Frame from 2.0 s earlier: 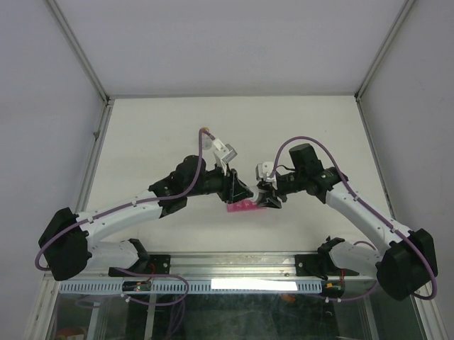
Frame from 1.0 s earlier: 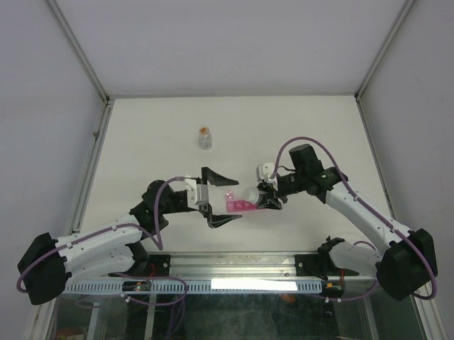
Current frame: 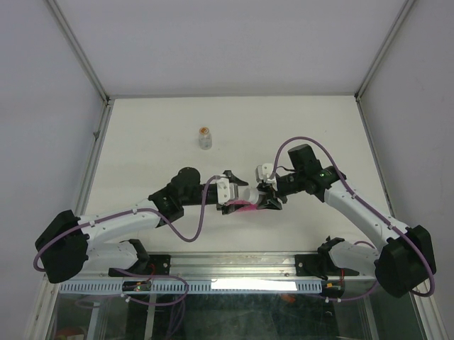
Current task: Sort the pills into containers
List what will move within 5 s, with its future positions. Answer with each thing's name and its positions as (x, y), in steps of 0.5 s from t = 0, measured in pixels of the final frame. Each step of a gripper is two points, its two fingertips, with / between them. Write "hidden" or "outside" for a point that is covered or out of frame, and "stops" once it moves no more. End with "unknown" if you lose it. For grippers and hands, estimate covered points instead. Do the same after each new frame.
robot's left gripper: (249, 185)/(250, 204) (250, 187)/(251, 202) (250, 189)/(251, 202) (249, 191)/(251, 196) (245, 187)/(255, 195) (236, 182)/(249, 197) (231, 183)/(244, 202) (240, 185)/(251, 205) (244, 185)/(252, 202) (247, 188)/(251, 196) (245, 189)/(251, 191)

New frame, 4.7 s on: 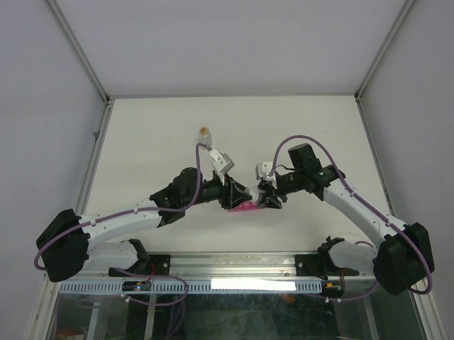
robot's left gripper: (246, 189)/(251, 194) (240, 184)/(254, 189) (231, 179)/(242, 205) (244, 183)/(248, 207) (246, 182)/(250, 202) (250, 190)/(251, 200) (247, 189)/(251, 194) (244, 189)/(250, 189) (244, 188)/(253, 186) (240, 185)/(253, 185) (233, 187)/(241, 212)

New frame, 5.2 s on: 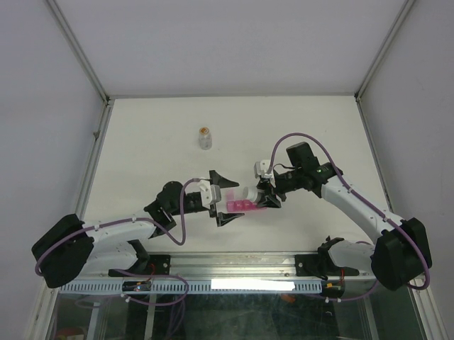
white pill bottle: (262, 195) (262, 195) (262, 195) (262, 195) (259, 193) (260, 190) (269, 171) (287, 131) (268, 155) (255, 193) (247, 195)
white bottle cap: (248, 193) (248, 193) (248, 193) (248, 193) (241, 185) (235, 176) hidden hidden hidden hidden hidden
robot's left gripper: (239, 184)/(244, 213) (245, 179)/(249, 202) (248, 186)/(249, 198) (247, 188)/(250, 197) (239, 181)/(244, 182) (226, 177)/(232, 176) (186, 187)/(195, 183) (179, 188)/(199, 180) (195, 185)/(212, 186) (191, 188)/(208, 189) (174, 189)/(194, 185)
robot's right gripper: (256, 205)/(254, 192) (256, 206)/(254, 192) (256, 205)/(254, 192) (256, 205)/(254, 192) (255, 202)/(253, 189) (256, 202)/(255, 189) (260, 185)/(262, 173) (269, 138)/(269, 122) (261, 160)/(262, 145) (253, 203)/(253, 191) (249, 207)/(248, 195)

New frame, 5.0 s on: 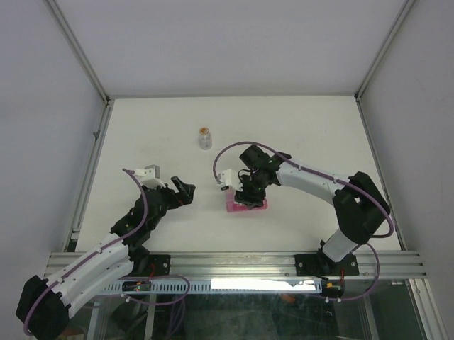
robot's left gripper: (173, 190)/(193, 185) (167, 190)/(187, 184) (165, 190)/(185, 184) (163, 190)/(184, 183) stops

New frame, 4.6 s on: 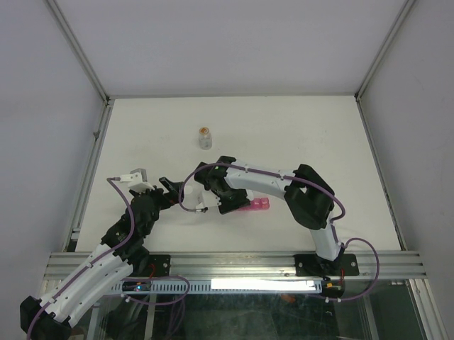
white pill bottle: (241, 197) (241, 197) (241, 196) (241, 196) (242, 197) (244, 197) (244, 196) (243, 192) (247, 185) (258, 177) (269, 170)
robot's left gripper: (162, 189)/(182, 182) (161, 189)/(181, 182) (161, 189)/(181, 182) (161, 189)/(181, 182) (161, 189)/(181, 182) (161, 189)/(181, 182) (162, 188)/(182, 183) (163, 188)/(183, 183) (172, 185)/(190, 183) (183, 184)/(203, 181) (175, 186)/(196, 184)
robot's right gripper: (250, 204)/(246, 192) (249, 203)/(245, 191) (249, 203)/(246, 191) (250, 203)/(246, 191) (251, 204)/(247, 192) (252, 203)/(248, 191) (253, 203)/(250, 191) (252, 203)/(249, 191) (254, 203)/(253, 190) (253, 185)/(254, 171) (260, 182)/(259, 168)

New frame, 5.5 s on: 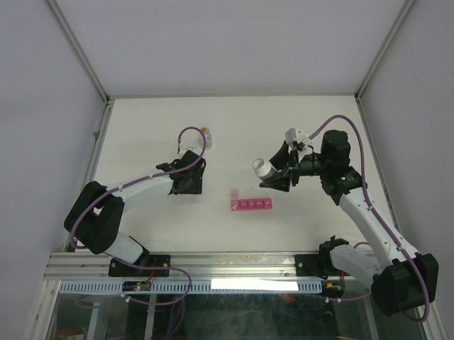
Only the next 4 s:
white pill bottle: (268, 171) (267, 170) (268, 172) (268, 176) (266, 182) (262, 188) (260, 190) (261, 191) (263, 194)
white bottle cap: hidden hidden hidden (216, 179) (232, 183) (241, 184) (245, 185) (247, 188) (250, 191)
robot's left gripper: (180, 189)/(196, 190) (182, 191)/(195, 191) (184, 191)/(193, 191) (208, 180)/(216, 180) (235, 182)/(237, 185) (240, 183)/(243, 186) (243, 183)/(247, 185) (245, 187)/(249, 190) (250, 190)/(254, 195)
robot's right gripper: (260, 183)/(259, 170) (259, 183)/(258, 170) (259, 183)/(258, 170) (260, 187)/(260, 173) (263, 193)/(264, 179) (256, 199)/(256, 185) (255, 200)/(255, 186) (255, 202)/(256, 188) (258, 206)/(259, 194)

